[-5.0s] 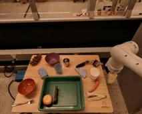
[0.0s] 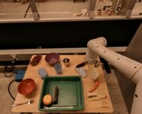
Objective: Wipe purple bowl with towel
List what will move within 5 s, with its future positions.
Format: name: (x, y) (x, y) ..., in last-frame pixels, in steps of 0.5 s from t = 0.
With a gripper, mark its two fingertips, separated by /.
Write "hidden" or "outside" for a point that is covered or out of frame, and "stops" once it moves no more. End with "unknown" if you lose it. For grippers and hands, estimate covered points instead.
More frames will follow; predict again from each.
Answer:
robot's right gripper: (90, 72)/(83, 60) (87, 74)/(81, 63) (87, 76)/(80, 64) (86, 77)/(80, 66) (86, 78)/(80, 67) (86, 79)/(80, 68) (85, 77)/(82, 72) (84, 75)/(83, 74) (84, 71)/(83, 70) (85, 73)/(81, 66) (86, 76)/(79, 64)

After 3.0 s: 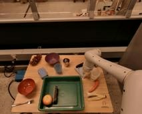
light blue-gray folded towel: (81, 72) (81, 72) (81, 72) (81, 72) (81, 72) (80, 71) (79, 70) (78, 69) (77, 69) (76, 68) (75, 67)
robot's right gripper: (85, 77)/(82, 72) (84, 75)/(83, 74) (84, 71)/(83, 70) (85, 73)/(81, 66) (86, 76)/(79, 64) (86, 76)/(79, 65) (85, 77)/(78, 67) (83, 77)/(79, 71) (81, 74)/(80, 73) (84, 73)/(83, 72) (83, 71)/(83, 70)

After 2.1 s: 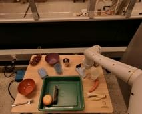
light blue-gray folded towel: (81, 72) (80, 71) (79, 70) (78, 69) (77, 68) (76, 67) (75, 67) (74, 66) (72, 65) (71, 64) (71, 63)
robot's right gripper: (87, 76)/(80, 65) (86, 77)/(79, 66) (85, 77)/(78, 67) (82, 76)/(79, 72) (81, 74)/(80, 74) (84, 72)/(84, 72) (83, 70)/(83, 70) (79, 68)/(79, 67) (77, 66)/(77, 65) (74, 65)/(73, 64) (71, 64)/(71, 63)

